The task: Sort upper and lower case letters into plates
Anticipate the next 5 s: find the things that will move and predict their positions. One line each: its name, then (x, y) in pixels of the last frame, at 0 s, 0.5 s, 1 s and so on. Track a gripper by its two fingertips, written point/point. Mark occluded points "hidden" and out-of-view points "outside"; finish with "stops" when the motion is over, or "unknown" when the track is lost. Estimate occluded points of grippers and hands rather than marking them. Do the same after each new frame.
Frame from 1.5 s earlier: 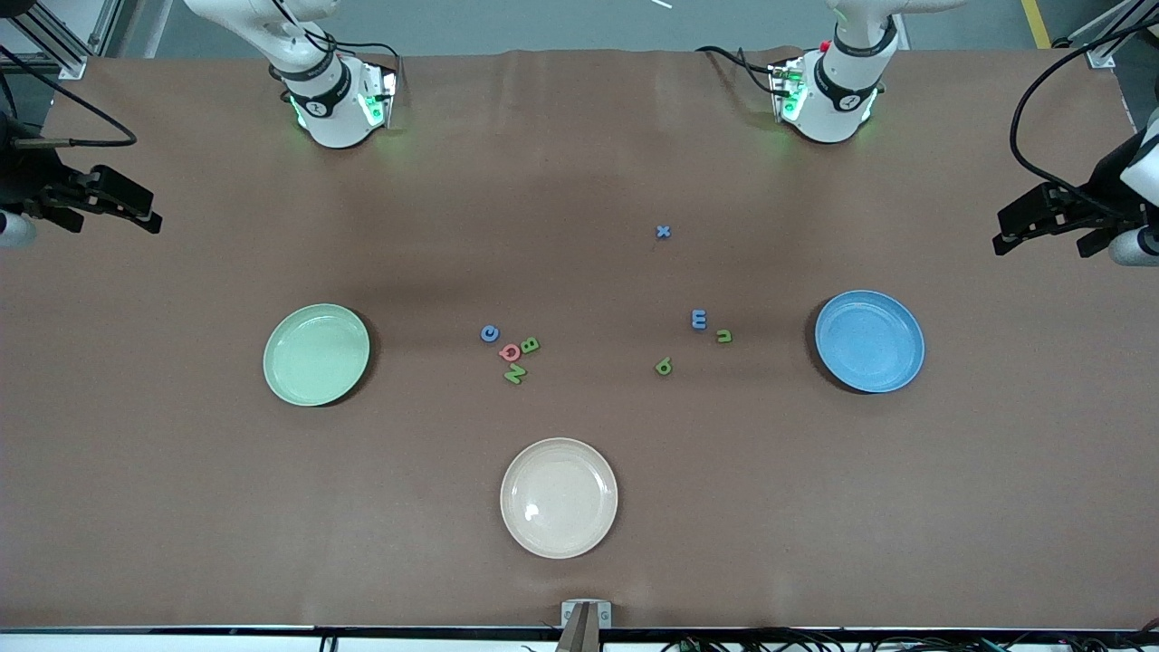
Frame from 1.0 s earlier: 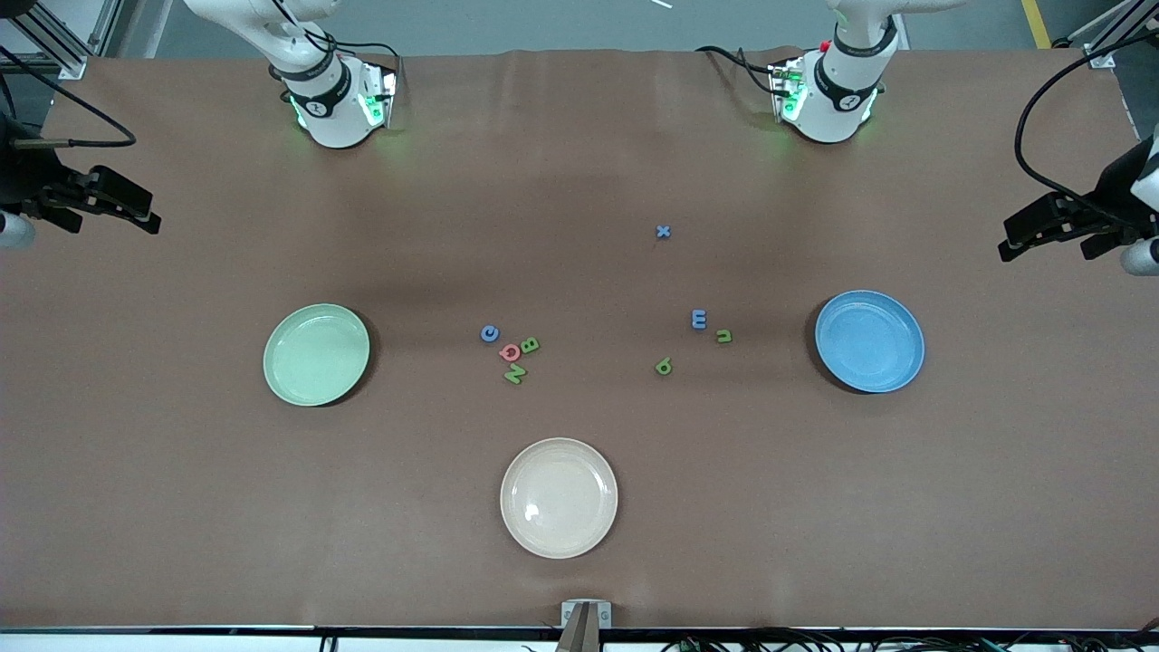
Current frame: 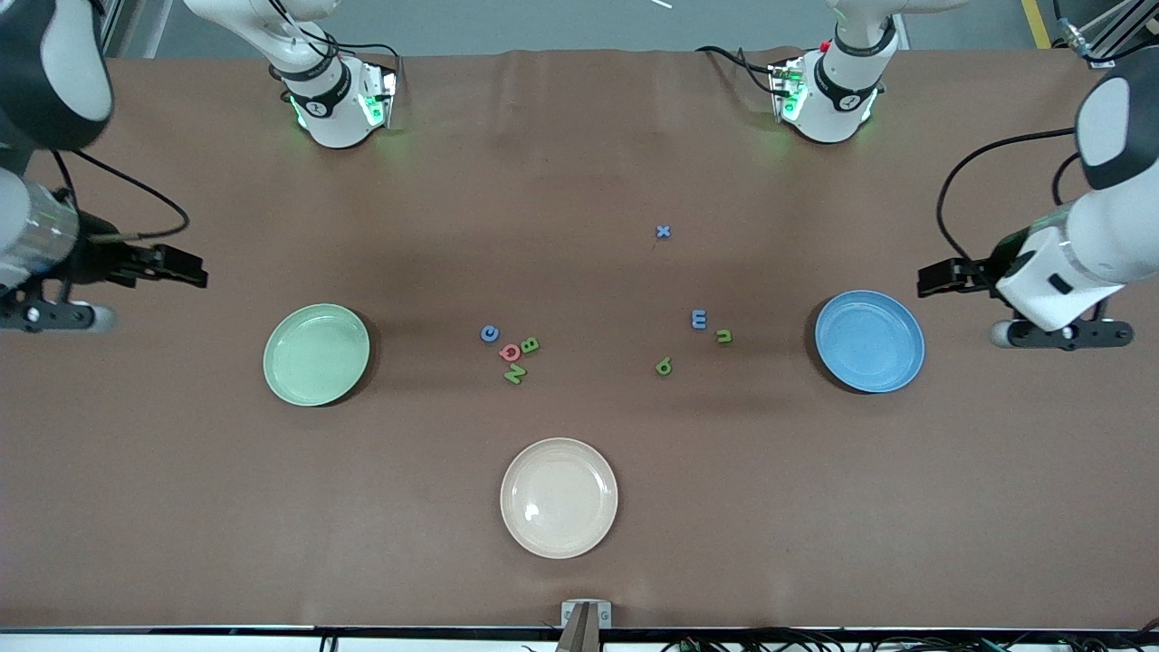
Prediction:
robot's left gripper: (921, 291)/(986, 291) (813, 314)/(867, 299) (738, 312)/(785, 294) (714, 320)/(757, 303) (711, 322)/(754, 310) (715, 330)/(758, 320) (710, 341)/(753, 331) (708, 343)/(749, 335) (711, 344)/(748, 337) (710, 344)/(746, 336) (719, 344)/(736, 340)
robot's right gripper: (140, 281)/(205, 281) (235, 286)/(296, 293) (323, 297)/(376, 308) (401, 291)/(449, 300) (455, 300)/(499, 308) (462, 316)/(502, 325) (467, 329)/(504, 338) (472, 330)/(503, 338) (480, 333)/(496, 337) (417, 339)/(434, 343) (327, 340)/(345, 342)

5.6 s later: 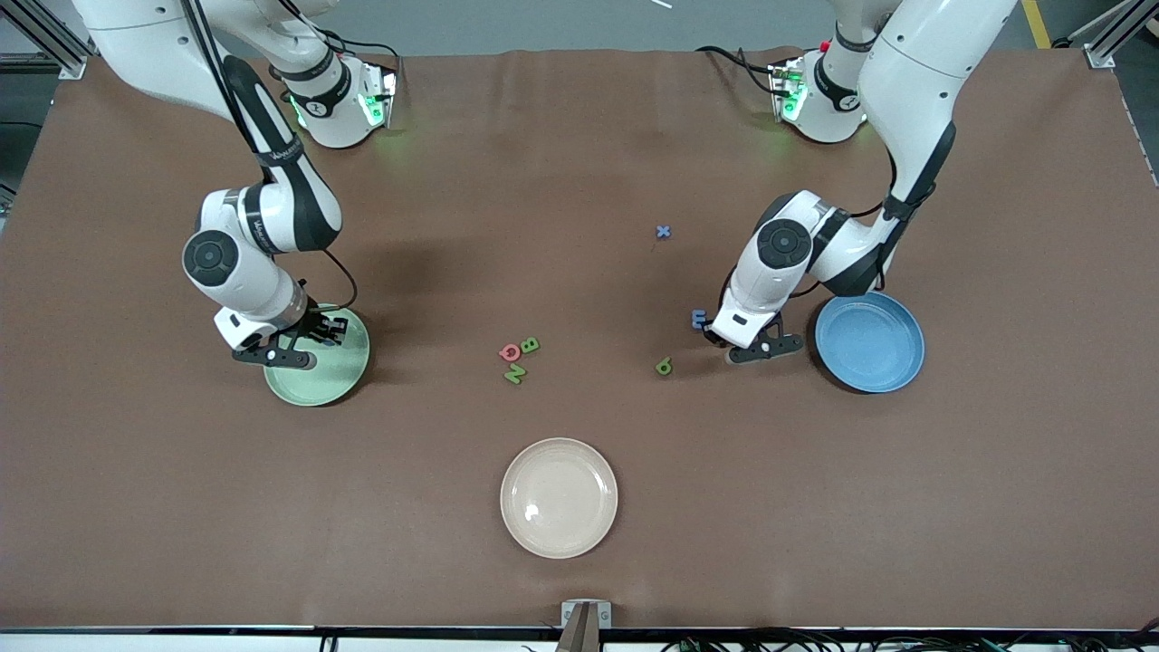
red letter Q: (511, 351) (511, 351) (511, 351) (511, 351) (511, 351) (511, 351) (511, 351) (511, 351) (511, 351) (511, 351) (487, 353)
robot's left gripper: (722, 344)/(734, 341) (748, 341)/(762, 339) (824, 339)/(839, 339) (863, 339)/(877, 339) (862, 333)/(878, 333) (856, 337)/(883, 337) (791, 332)/(839, 329) (712, 327)/(758, 325) (673, 321)/(717, 319) stops
robot's right gripper: (320, 338)/(337, 340) (318, 335)/(335, 337) (306, 333)/(349, 337) (358, 327)/(404, 337) (432, 327)/(473, 344) (452, 347)/(493, 366) (456, 346)/(495, 365) (471, 340)/(509, 362) (484, 335)/(521, 357) (488, 332)/(525, 354) (496, 339)/(521, 353)

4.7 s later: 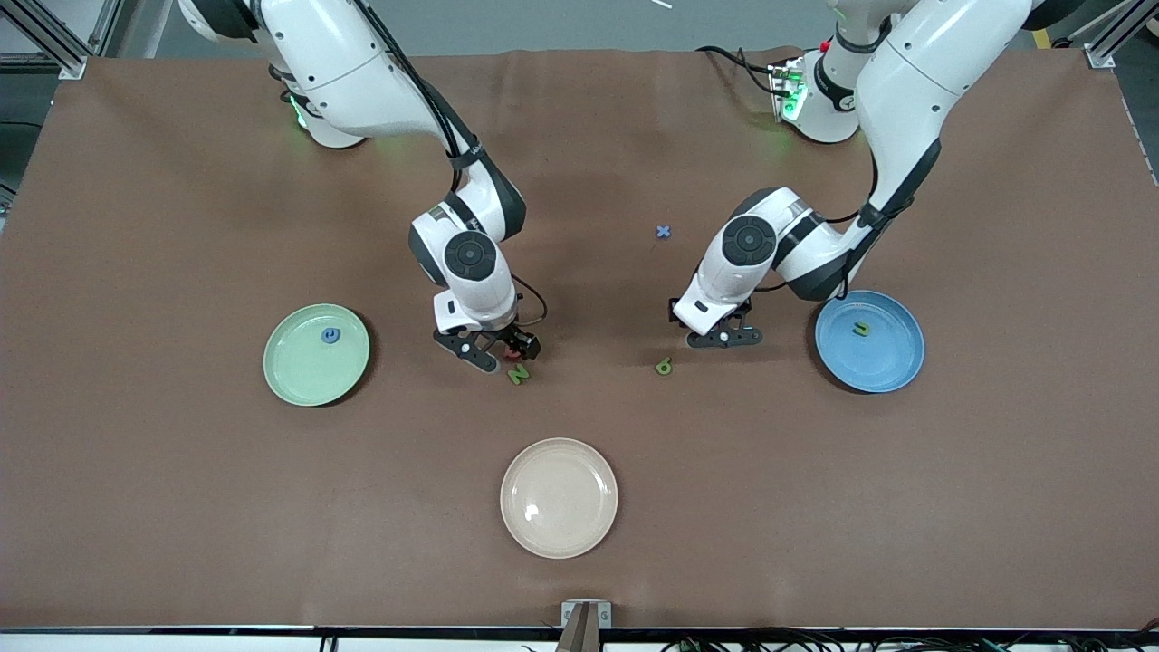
red letter Q: (511, 351) (474, 354) (437, 356) (390, 359) (319, 357) (334, 354) (346, 353) hidden hidden (348, 353) (348, 353)
robot's left gripper: (681, 323)/(716, 320) (682, 321)/(709, 319) (690, 323)/(706, 323) (703, 326)/(717, 325) (740, 333)/(754, 332) (809, 335)/(824, 335) (854, 337)/(869, 337) (883, 339)/(897, 340) (874, 340)/(888, 341) (876, 340)/(890, 341) (858, 341)/(904, 346)
robot's right gripper: (488, 332)/(525, 354) (500, 342)/(517, 352) (479, 343)/(495, 352) (382, 350)/(400, 355) (306, 352)/(324, 354) (328, 349)/(345, 350) (329, 347)/(358, 349) (359, 344)/(405, 351) (457, 335)/(501, 346) (499, 330)/(542, 336) (508, 331)/(540, 336)

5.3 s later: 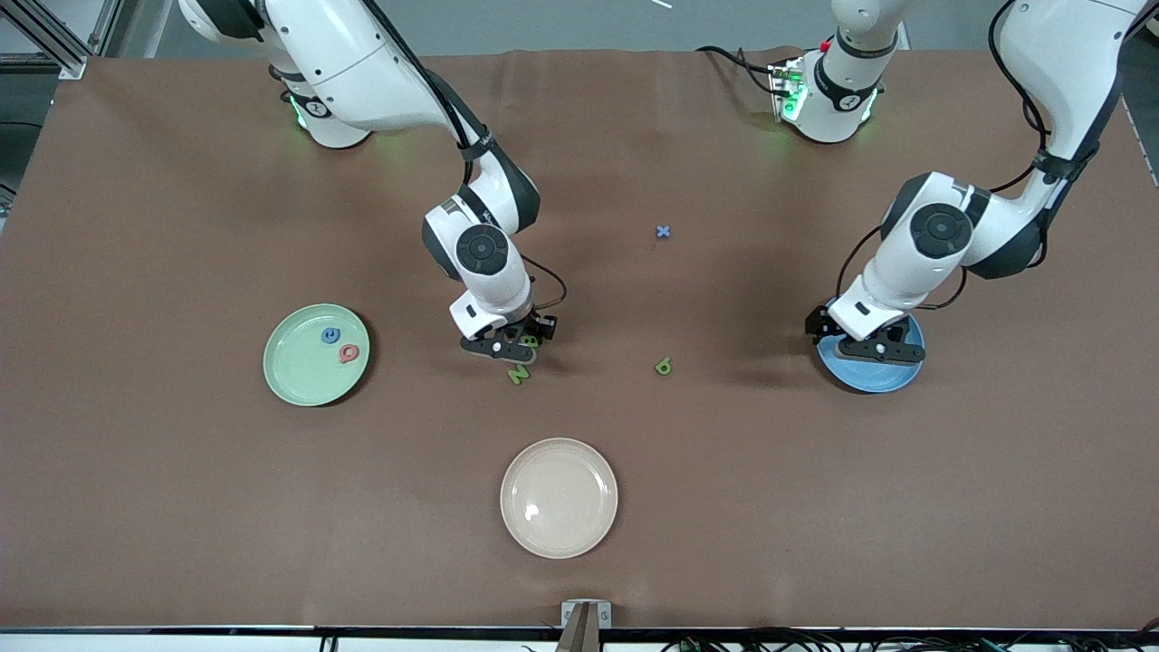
green letter B: (531, 340) (522, 346) (500, 351) (410, 349) (320, 347) (299, 346) (305, 348) hidden (306, 348) stops
robot's left gripper: (819, 341)/(869, 347) (781, 367)/(832, 365) (713, 394)/(761, 383) (661, 400)/(706, 383) (649, 399)/(690, 377) (654, 390)/(689, 362) (654, 389)/(685, 357) (652, 387)/(683, 354) (650, 385)/(681, 352) stops
robot's right gripper: (511, 333)/(540, 338) (517, 337)/(537, 341) (494, 348)/(511, 351) (379, 356)/(398, 356) (295, 352)/(312, 350) (291, 348)/(308, 346) (290, 348)/(319, 345) (308, 350)/(354, 347) (406, 345)/(453, 353) (465, 352)/(505, 373) (493, 348)/(523, 380)

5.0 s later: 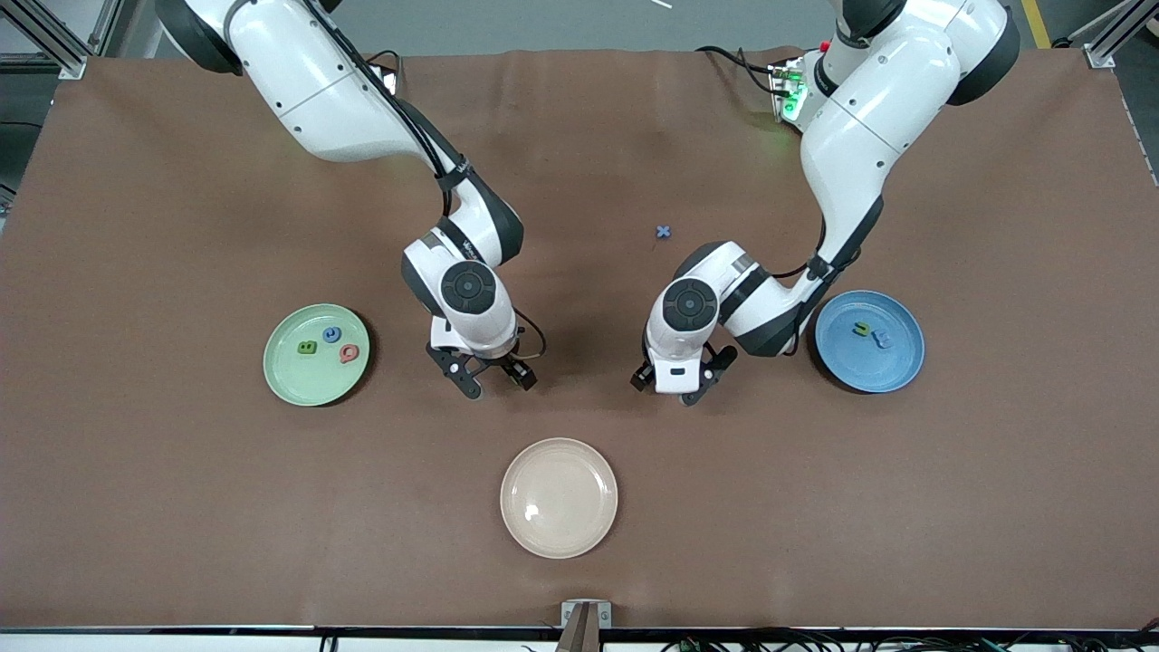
green letter N: hidden hidden hidden (447, 388) (365, 376) (311, 368) stops
robot's left gripper: (645, 379)/(673, 348) (646, 379)/(670, 352) (650, 377)/(665, 359) (653, 375)/(665, 363) (661, 379)/(675, 367) (720, 373)/(738, 363) (807, 338)/(825, 331) (821, 335)/(840, 331) (833, 337)/(851, 333) (844, 341)/(863, 338) (835, 341)/(852, 338)
robot's right gripper: (492, 348)/(522, 380) (499, 352)/(524, 381) (507, 367)/(518, 379) (445, 378)/(460, 387) (341, 372)/(359, 377) (301, 367)/(318, 369) (309, 366)/(326, 367) (300, 365)/(332, 367) (249, 351)/(300, 354) (161, 309)/(223, 312) (109, 309)/(176, 312)

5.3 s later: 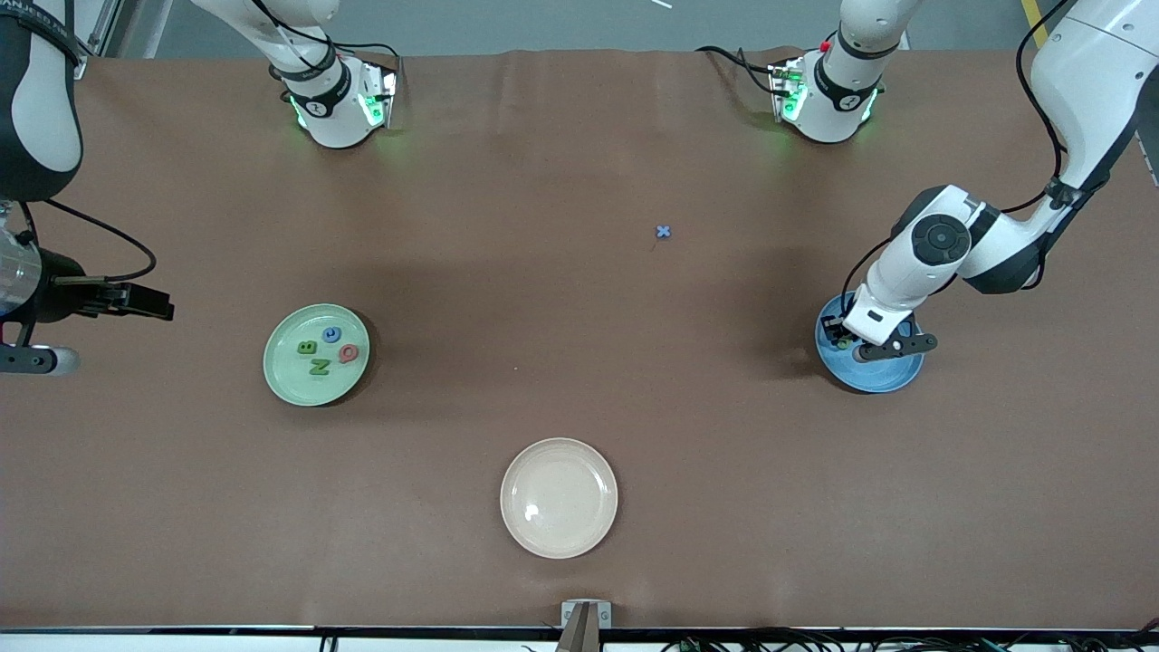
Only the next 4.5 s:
robot's left gripper: (835, 341)/(852, 338) (827, 343)/(869, 336) (771, 314)/(818, 301) (700, 262)/(748, 253) (656, 220)/(703, 216) (652, 213)/(697, 210) (644, 205)/(687, 205) (650, 221)/(693, 221) (647, 224)/(687, 224) (647, 232)/(678, 231)
robot's right gripper: (101, 310)/(169, 312) (120, 298)/(187, 299) (119, 274)/(189, 275) (115, 241)/(187, 242) (116, 226)/(187, 227) (108, 229)/(180, 230) (92, 226)/(167, 227) (108, 240)/(180, 241) (117, 242)/(188, 241) (113, 230)/(183, 229)

